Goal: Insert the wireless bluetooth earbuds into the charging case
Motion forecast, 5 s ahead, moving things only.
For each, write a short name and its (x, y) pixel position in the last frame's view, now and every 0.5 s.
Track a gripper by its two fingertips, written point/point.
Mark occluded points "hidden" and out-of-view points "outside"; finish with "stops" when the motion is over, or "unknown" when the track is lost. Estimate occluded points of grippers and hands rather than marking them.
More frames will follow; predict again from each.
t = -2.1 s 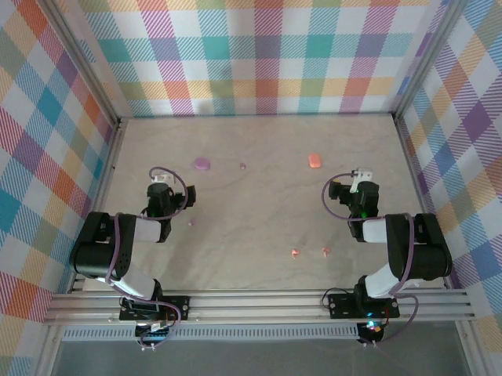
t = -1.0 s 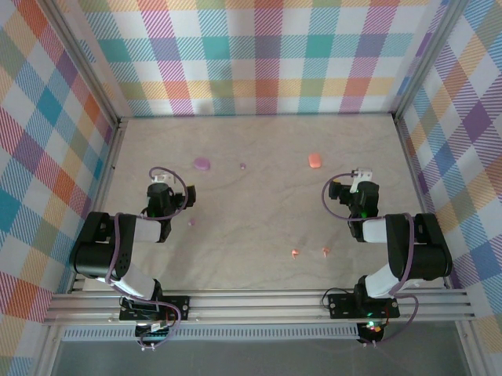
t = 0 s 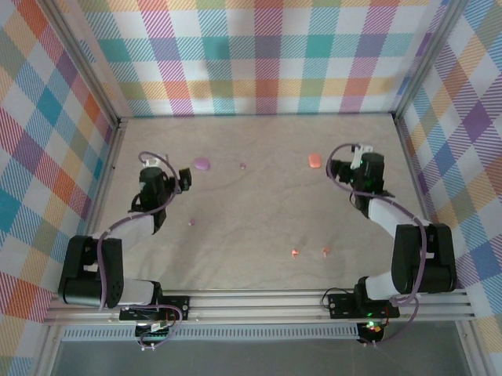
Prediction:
purple charging case: (202, 164) (202, 164) (202, 164) (202, 164) (202, 164) (213, 179) (235, 207) (249, 222) (249, 222) (249, 222) hidden
robot's left gripper: (155, 173)/(183, 170) (170, 149)/(189, 143) (185, 170)/(199, 159) (194, 169)/(207, 158) (197, 170)/(207, 162) (204, 180)/(214, 174) (235, 216)/(247, 212) (239, 221)/(256, 216) (225, 197)/(253, 193) (178, 201)/(204, 191) (179, 198)/(204, 193)
robot's right gripper: (333, 161)/(358, 163) (265, 156)/(284, 152) (242, 169)/(260, 163) (240, 178)/(256, 170) (244, 189)/(259, 181) (251, 193)/(268, 185) (277, 221)/(293, 214) (285, 227)/(302, 221) (279, 229)/(294, 222) (244, 232)/(260, 220) (243, 227)/(256, 218)

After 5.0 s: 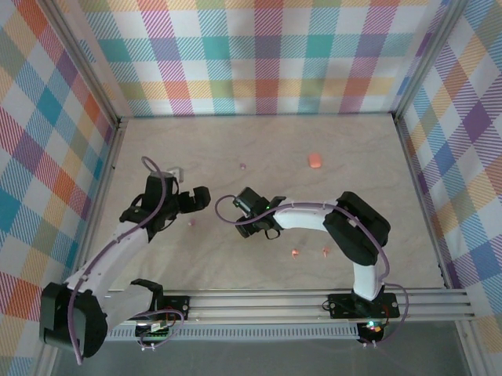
robot's left gripper: (179, 198)/(205, 194) (182, 187)/(205, 191) (213, 181)/(226, 199) (245, 197)/(249, 221) (252, 198)/(254, 221) (256, 200)/(258, 220) (259, 201)/(260, 219) (260, 203)/(261, 218) stops
robot's right gripper: (243, 227)/(256, 217) (248, 227)/(255, 221) (258, 216)/(261, 207) (264, 216)/(264, 205) stops

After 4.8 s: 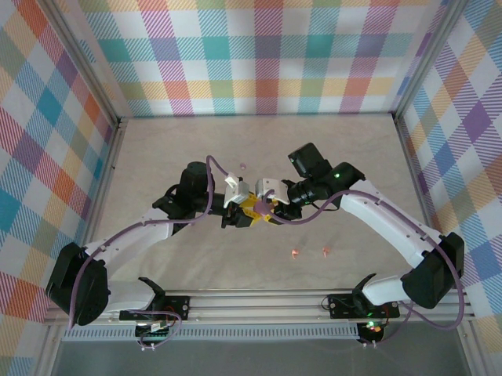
purple charging case: (263, 208) (261, 204) (245, 199) (241, 197) stops
robot's left gripper: (261, 206)/(261, 217) (258, 205)/(259, 213) (239, 197)/(243, 204) stops
robot's right gripper: (265, 218)/(264, 206) (266, 217)/(266, 196) (257, 201)/(264, 180) (249, 204)/(256, 182) (248, 200)/(255, 179) (248, 199)/(255, 178) (250, 185)/(259, 164) (247, 207)/(251, 182) (247, 209)/(249, 184) (246, 205)/(250, 180) (247, 203)/(252, 179)

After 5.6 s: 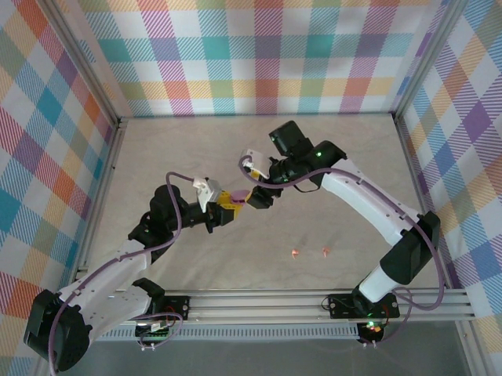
purple charging case: (240, 198) (242, 201) (235, 197) (226, 198) (222, 203) (222, 204) (222, 205) (222, 205) (220, 205) stops
robot's left gripper: (237, 200)/(240, 207) (240, 206)/(243, 213) (232, 202)/(237, 207) (223, 203)/(228, 208) (219, 210)/(224, 214) (219, 211)/(224, 215) (219, 212)/(224, 216) (219, 212)/(224, 216) (217, 212)/(223, 216) (215, 211)/(221, 215) (215, 208)/(221, 212)
robot's right gripper: (248, 199)/(254, 176) (247, 185)/(255, 163) (248, 167)/(261, 150) (241, 154)/(254, 151) (234, 156)/(246, 154) (237, 164)/(246, 162) (237, 165)/(245, 163) (240, 167)/(245, 165) (242, 170)/(247, 168) (254, 179)/(259, 178) (259, 176)/(263, 175)

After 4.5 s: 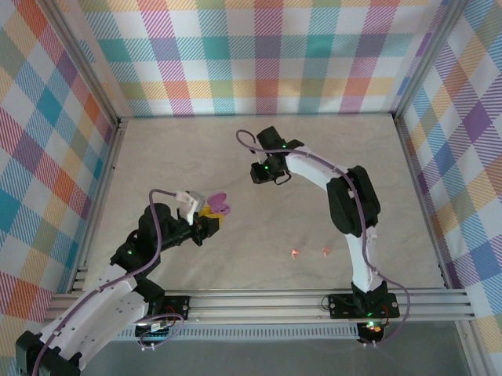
purple charging case: (218, 204) (218, 202) (224, 190) (232, 185) (240, 186) (241, 187) (242, 188) (242, 189) (242, 190) (240, 189) (238, 187)
robot's left gripper: (215, 211)/(221, 215) (215, 208)/(221, 212) (222, 197)/(228, 201) (230, 191)/(235, 195) (238, 193)/(242, 197) (241, 195)/(245, 201) (240, 194)/(244, 201) (240, 195)/(244, 201) (240, 196)/(244, 203) (240, 196)/(244, 202) (237, 193)/(241, 199)
robot's right gripper: (255, 179)/(259, 178) (259, 176)/(264, 175) (275, 170)/(279, 168) (267, 179)/(271, 176) (251, 180)/(254, 176) (245, 186)/(248, 181) (248, 190)/(251, 184) (248, 192)/(251, 185) (248, 197)/(250, 190) (249, 196)/(253, 185) (263, 173)/(270, 167)

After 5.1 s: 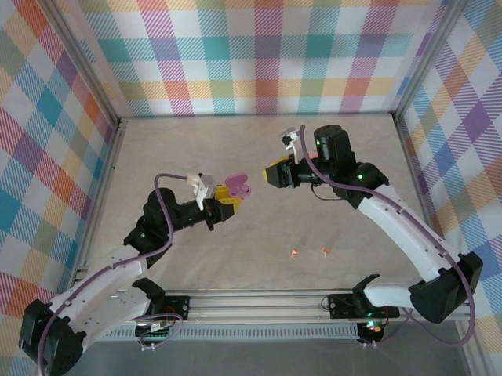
purple charging case: (238, 187) (226, 193) (214, 201) (207, 208) (202, 211) (201, 213) (200, 215) (201, 214) (202, 210) (206, 206) (210, 203)
purple earbud: (245, 190) (233, 196) (221, 203) (214, 210) (209, 213) (208, 215) (208, 216) (208, 216) (210, 212) (213, 208) (217, 204)
robot's left gripper: (235, 193)/(239, 199) (223, 200)/(228, 206) (211, 207)/(217, 214) (204, 213)/(210, 220) (199, 217)/(205, 224) (199, 219)/(205, 226) (198, 220)/(204, 228) (198, 220)/(204, 228) (200, 216)/(206, 224) (207, 210)/(213, 217) (209, 208)/(215, 215)
robot's right gripper: (264, 171)/(272, 166) (244, 178)/(253, 176) (211, 199)/(217, 198) (199, 216)/(206, 215) (189, 218)/(196, 218) (189, 220)/(196, 218) (189, 222)/(195, 220) (198, 223)/(203, 221) (241, 207)/(246, 206) (261, 207)/(266, 205) (261, 206)/(271, 203)

